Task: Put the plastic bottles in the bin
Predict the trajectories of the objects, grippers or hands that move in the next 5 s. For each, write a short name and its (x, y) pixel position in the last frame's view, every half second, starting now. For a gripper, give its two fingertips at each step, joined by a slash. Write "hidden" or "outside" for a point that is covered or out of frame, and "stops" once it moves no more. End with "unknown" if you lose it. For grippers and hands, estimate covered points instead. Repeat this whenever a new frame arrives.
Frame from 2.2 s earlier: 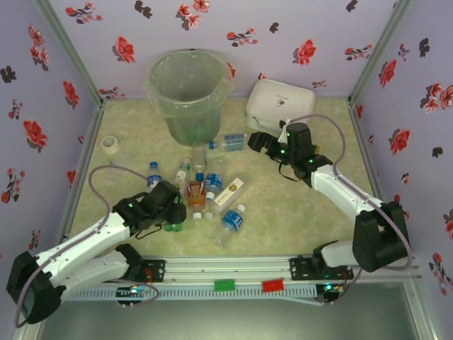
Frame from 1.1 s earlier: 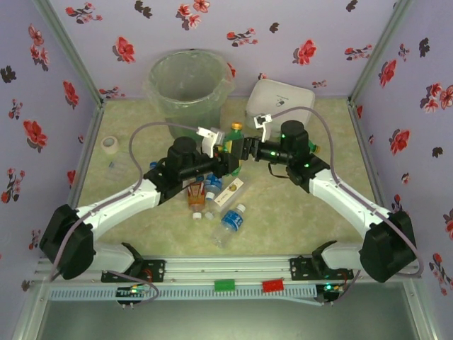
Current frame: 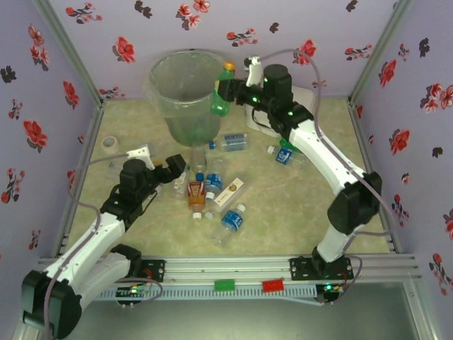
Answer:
green bottle with orange cap: (223, 90) (204, 70) (197, 104) (191, 131) stops
clear water bottle with blue cap: (154, 181) (154, 181) (154, 181) (154, 181) (154, 181) (153, 180) (152, 178) (150, 176) (149, 122) (158, 74) (184, 54)
robot's left gripper: (162, 162)/(182, 156) (150, 174)/(169, 165) (144, 180)/(164, 169) (137, 186)/(157, 172) (139, 192)/(160, 179) (142, 187)/(164, 175) (147, 189)/(162, 183) (144, 183)/(155, 178) (133, 130)/(144, 126) (158, 67)/(170, 65) (183, 51)/(194, 49)
robot's right gripper: (218, 84)/(229, 83) (198, 64)/(208, 64) (184, 69)/(204, 66) (204, 74)/(226, 70) (238, 133)/(262, 131) (261, 142)/(287, 144) (262, 144)/(288, 147) (261, 145)/(287, 147) (261, 145)/(286, 148) (264, 152)/(289, 154) (268, 155)/(293, 158)

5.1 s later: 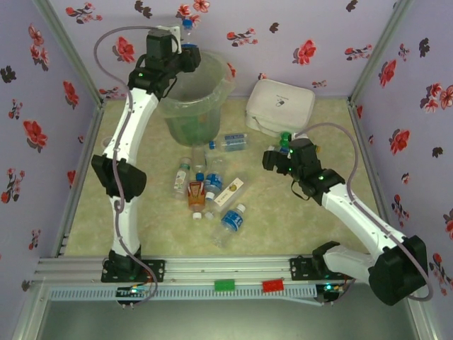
clear water bottle with blue cap: (189, 50) (188, 77) (189, 89) (190, 95) stops
blue-label bottle with white cap: (288, 157) (288, 157) (288, 157) (288, 157) (287, 159) (284, 161) (281, 162) (269, 156) (248, 146) (239, 145) (227, 136)
robot's left gripper: (185, 54)/(195, 53) (176, 72)/(198, 70) (169, 74)/(196, 73) (171, 125)/(196, 122) (183, 149)/(206, 145) (199, 149)/(220, 143) (203, 150)/(224, 144) (211, 152)/(230, 146) (227, 145)/(245, 140) (232, 141)/(246, 136) (228, 137)/(238, 132)
robot's right gripper: (270, 155)/(294, 158) (282, 160)/(308, 162) (290, 154)/(315, 158) (282, 148)/(306, 149) (275, 152)/(297, 152) (274, 167)/(296, 167) (276, 173)/(290, 171) (269, 166)/(281, 165) (241, 160)/(249, 158) (233, 158)/(241, 155) (228, 157)/(242, 153)

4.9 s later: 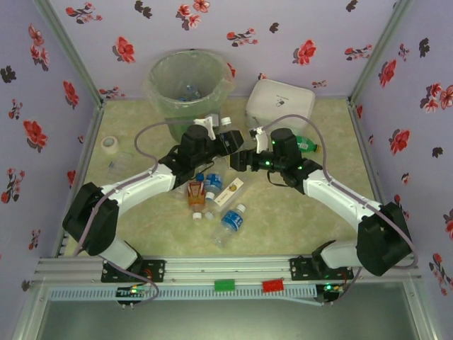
blue-label bottle with white cap: (232, 144) (207, 107) (183, 70) (185, 74) (184, 87) (183, 95) stops
green bottle with orange cap: (299, 144) (299, 144) (299, 144) (299, 144) (299, 144) (299, 144) (299, 144) (296, 146) (289, 151) (285, 152) (271, 148)
robot's left gripper: (231, 139)/(242, 135) (210, 115)/(222, 112) (175, 56)/(189, 54) (180, 67)/(193, 66) (174, 72)/(199, 71) (175, 76)/(202, 77) (204, 132)/(225, 131) (208, 148)/(229, 146) (214, 147)/(234, 144) stops
robot's right gripper: (229, 158)/(241, 154) (236, 148)/(254, 146) (262, 147)/(283, 153) (267, 153)/(289, 160) (272, 155)/(294, 162) (292, 136)/(312, 146) (294, 119)/(310, 129) (289, 128)/(303, 139) (280, 146)/(297, 155) (277, 156)/(292, 161) (278, 157)/(290, 159)

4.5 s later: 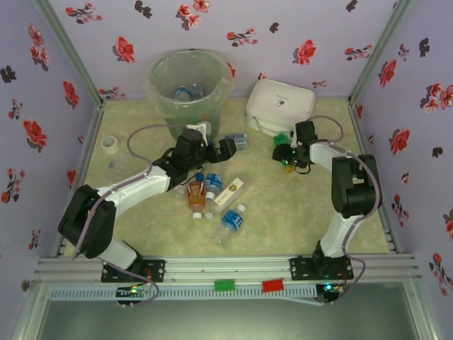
clear water bottle with blue cap: (194, 94) (194, 94) (194, 94) (194, 94) (194, 94) (194, 94) (194, 94) (196, 94) (199, 93) (202, 92) (203, 92)
green bottle with orange cap: (285, 152) (271, 148) (257, 145) (245, 139) (237, 131) (213, 93) (191, 61) (189, 71) (192, 91) (195, 112) (196, 120)
robot's left gripper: (213, 148)/(233, 143) (212, 148)/(231, 143) (225, 136)/(242, 129) (238, 137)/(253, 131) (239, 133)/(249, 129) (211, 82)/(224, 79) (176, 37)/(192, 36) (177, 62)/(202, 65) (162, 73)/(191, 75) (172, 145)/(194, 141) (179, 163)/(199, 157)
robot's right gripper: (277, 157)/(292, 161) (278, 157)/(290, 159) (257, 154)/(268, 155) (238, 153)/(246, 152) (236, 153)/(247, 152) (245, 149)/(264, 150) (255, 154)/(277, 158) (256, 159)/(278, 164) (249, 168)/(270, 177) (237, 178)/(256, 188) (230, 179)/(246, 190)

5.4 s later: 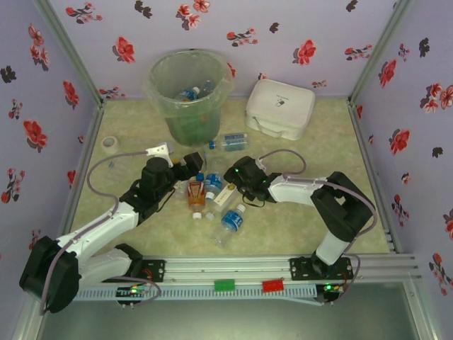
square clear bottle with cream label: (227, 195) (227, 194) (228, 185) (240, 178) (249, 169) (251, 164) (246, 144) (225, 106) (197, 65) (189, 57) (193, 71)
robot's left gripper: (178, 160)/(198, 154) (175, 162)/(196, 155) (179, 160)/(200, 155) (210, 161)/(228, 161) (236, 166)/(253, 166) (248, 169)/(256, 168) (242, 154)/(250, 153) (213, 96)/(224, 96) (174, 54)/(187, 54) (176, 75)/(194, 76) (177, 82)/(203, 84)
robot's right gripper: (230, 176)/(244, 188) (232, 176)/(243, 186) (234, 166)/(244, 175) (244, 154)/(255, 162) (252, 144)/(262, 151) (256, 140)/(265, 148) (261, 127)/(276, 139) (265, 133)/(281, 145) (269, 153)/(287, 164) (274, 159)/(291, 171) (254, 178)/(272, 188)

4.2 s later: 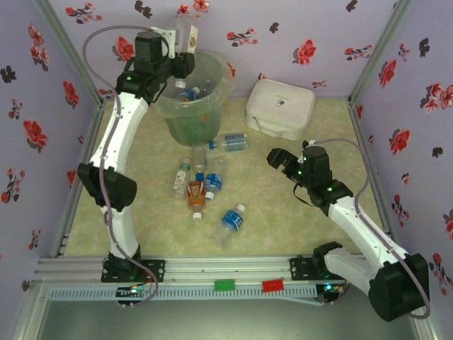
square clear bottle with cream label: (186, 49) (190, 63) (194, 77) (197, 88) stops
blue-label bottle with white cap: (229, 226) (229, 226) (229, 226) (229, 226) (229, 227) (232, 225) (242, 207) (247, 188) (249, 180) (235, 155) (209, 115)
robot's left gripper: (177, 57)/(190, 58) (174, 75)/(199, 76) (181, 104)/(206, 106) (190, 168)/(213, 165) (186, 166)/(208, 163) (182, 164)/(205, 161) (194, 168)/(215, 167) (225, 184)/(242, 187) (241, 185)/(253, 189) (248, 183)/(257, 184) (233, 161)/(241, 161)
robot's right gripper: (272, 154)/(290, 166) (271, 165)/(288, 177) (244, 192)/(264, 199) (225, 219)/(247, 223) (220, 214)/(240, 218) (229, 208)/(243, 211) (242, 190)/(253, 194) (247, 168)/(258, 172) (249, 162)/(260, 165) (251, 157)/(262, 161) (268, 141)/(289, 150)

